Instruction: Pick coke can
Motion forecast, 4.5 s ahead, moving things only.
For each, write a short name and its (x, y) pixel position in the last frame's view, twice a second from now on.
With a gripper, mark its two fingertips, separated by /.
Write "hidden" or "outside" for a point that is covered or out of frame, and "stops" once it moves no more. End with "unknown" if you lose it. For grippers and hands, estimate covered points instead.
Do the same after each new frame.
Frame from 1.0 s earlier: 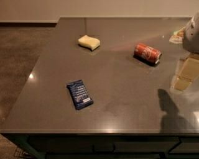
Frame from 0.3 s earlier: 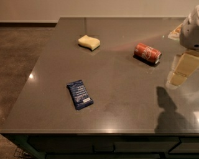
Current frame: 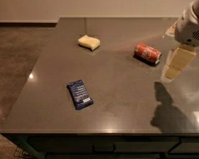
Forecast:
robot gripper: (165, 80)/(167, 33) (160, 73)/(164, 33) (155, 66)/(163, 32) (151, 61)/(161, 33) (149, 60)/(159, 36) (147, 61)/(156, 40) (146, 63)/(154, 44) (147, 62)/(153, 46) (148, 60)/(152, 49) (146, 59)/(150, 48)

